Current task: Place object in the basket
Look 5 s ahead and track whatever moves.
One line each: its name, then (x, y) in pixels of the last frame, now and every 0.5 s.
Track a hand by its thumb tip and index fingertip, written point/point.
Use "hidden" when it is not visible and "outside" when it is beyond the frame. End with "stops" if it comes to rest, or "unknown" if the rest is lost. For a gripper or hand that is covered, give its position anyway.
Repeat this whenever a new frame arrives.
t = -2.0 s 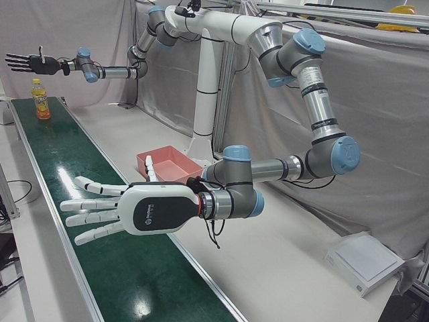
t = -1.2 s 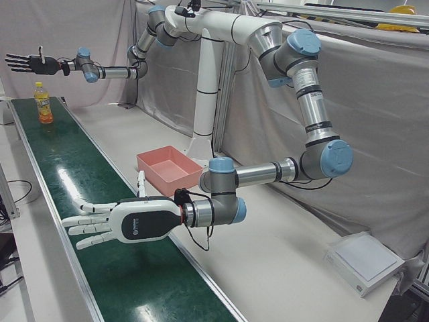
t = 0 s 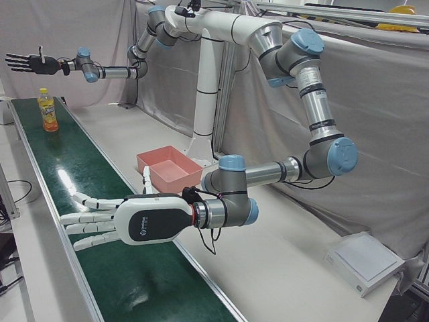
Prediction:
orange drink bottle with yellow cap: (48, 111) (50, 114) (51, 117) (54, 120) (56, 123) (58, 127) (61, 131) (63, 135) (66, 139) (69, 144) (72, 148)
right robot hand: (146, 168)/(74, 195) (148, 165)/(77, 193) (149, 163)/(79, 190) (149, 161)/(81, 188) (149, 161)/(82, 188) (150, 158)/(82, 184) (145, 158)/(75, 183) (140, 158)/(66, 182) (134, 158)/(59, 181) (133, 154)/(58, 178) (129, 154)/(56, 179)

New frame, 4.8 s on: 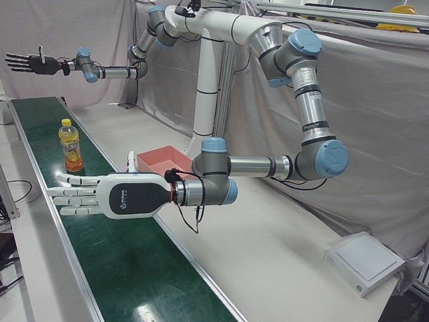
orange drink bottle with yellow cap: (70, 146) (73, 151) (77, 156) (81, 162) (85, 168) (89, 174) (92, 177) (94, 174) (96, 172) (110, 161) (128, 145)
right robot hand: (131, 152)/(57, 176) (126, 155)/(55, 181) (120, 158)/(52, 186) (119, 156)/(52, 180) (117, 156)/(52, 178) (115, 155)/(52, 176) (111, 153)/(55, 172) (104, 150)/(63, 164) (97, 147)/(72, 155) (108, 138)/(90, 143) (128, 126)/(113, 129)

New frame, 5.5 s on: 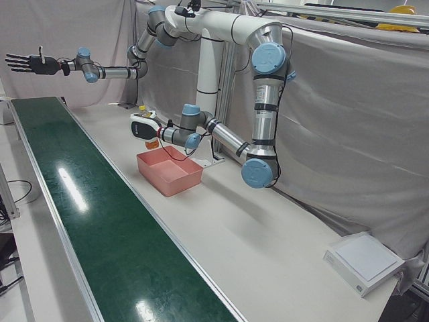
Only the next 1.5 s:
orange drink bottle with yellow cap: (147, 128) (156, 139) (165, 150) (172, 158)
right robot hand: (148, 113)/(137, 115) (157, 114)/(136, 117) (166, 116)/(134, 119) (172, 117)/(133, 120)

